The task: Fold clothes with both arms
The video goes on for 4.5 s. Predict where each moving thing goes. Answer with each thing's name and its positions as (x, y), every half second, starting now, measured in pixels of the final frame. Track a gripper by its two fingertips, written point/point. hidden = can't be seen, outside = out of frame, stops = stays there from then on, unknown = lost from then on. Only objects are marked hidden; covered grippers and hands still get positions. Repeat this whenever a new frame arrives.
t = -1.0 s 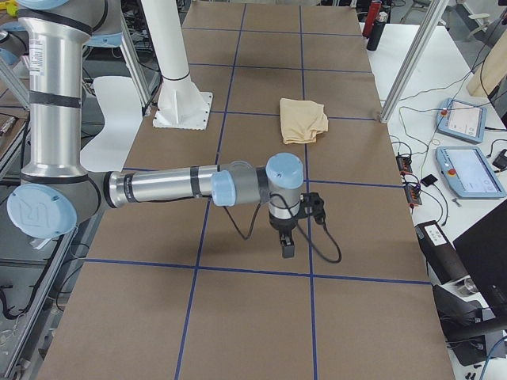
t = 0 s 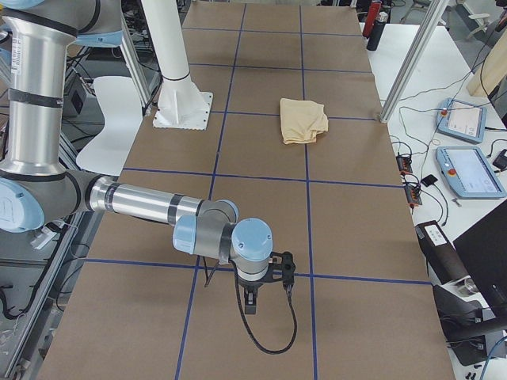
robot's right gripper: (251, 274)/(250, 305) (249, 276)/(248, 307) (246, 276)/(246, 307) (250, 270)/(250, 301) (259, 251)/(258, 279) stops

